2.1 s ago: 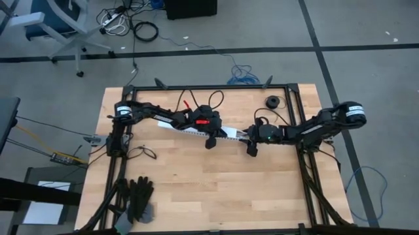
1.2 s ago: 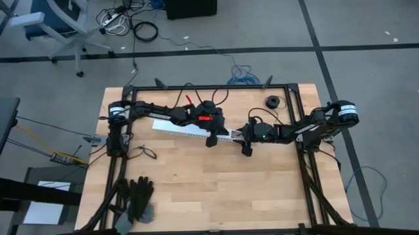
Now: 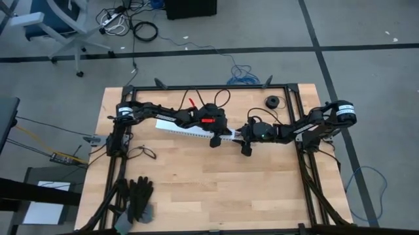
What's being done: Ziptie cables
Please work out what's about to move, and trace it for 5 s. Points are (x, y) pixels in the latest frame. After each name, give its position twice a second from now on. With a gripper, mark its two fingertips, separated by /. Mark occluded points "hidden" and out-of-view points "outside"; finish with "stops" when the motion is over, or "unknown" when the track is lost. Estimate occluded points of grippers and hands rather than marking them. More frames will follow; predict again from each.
robot's left gripper: (232, 133)/(232, 133) (227, 131)/(227, 131) (225, 133)/(225, 133) (232, 135)/(232, 135) (233, 129)/(233, 129) (223, 133)/(223, 133) (229, 136)/(229, 136) stops

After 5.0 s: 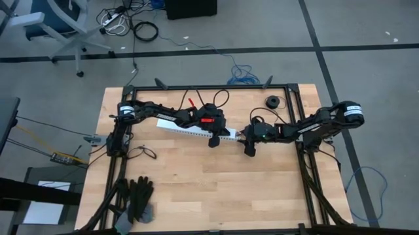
robot's left gripper: (229, 134)/(229, 134) (234, 135)/(234, 135) (245, 136)/(245, 136) (236, 133)/(236, 133) (230, 131)/(230, 131) (222, 133)/(222, 133) (222, 134)/(222, 134) (229, 135)/(229, 135) stops

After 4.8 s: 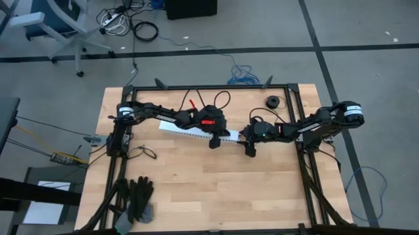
robot's left gripper: (230, 135)/(230, 135) (234, 135)/(234, 135) (238, 130)/(238, 130) (228, 135)/(228, 135) (231, 137)/(231, 137) (233, 138)/(233, 138) (238, 138)/(238, 138) (236, 132)/(236, 132) (230, 136)/(230, 136) (238, 138)/(238, 138) (237, 134)/(237, 134)

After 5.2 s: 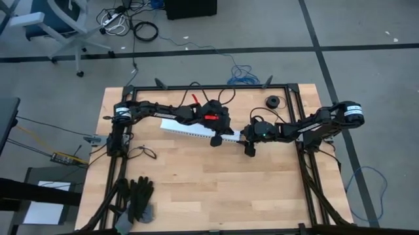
robot's left gripper: (233, 133)/(233, 133) (233, 140)/(233, 140) (243, 137)/(243, 137) (243, 135)/(243, 135) (236, 127)/(236, 127) (224, 119)/(224, 119) (203, 121)/(203, 121) (184, 118)/(184, 118) (173, 116)/(173, 116) (165, 117)/(165, 117) (157, 117)/(157, 117)
robot's right gripper: (236, 141)/(238, 134) (236, 141)/(238, 134) (236, 141)/(238, 134) (236, 143)/(238, 132) (241, 138)/(244, 126) (247, 133)/(249, 125) (246, 135)/(247, 135) (255, 133)/(255, 133) (265, 127)/(265, 127) (263, 125)/(263, 125) (261, 129)/(261, 129)

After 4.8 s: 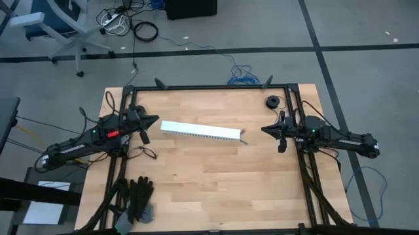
robot's left gripper: (159, 117)/(159, 117) (160, 120)/(160, 120) (161, 121)/(161, 121) (161, 121)/(161, 121) (155, 110)/(155, 110) (156, 111)/(156, 111) (161, 119)/(161, 119) (162, 121)/(162, 121) (168, 119)/(168, 119) stops

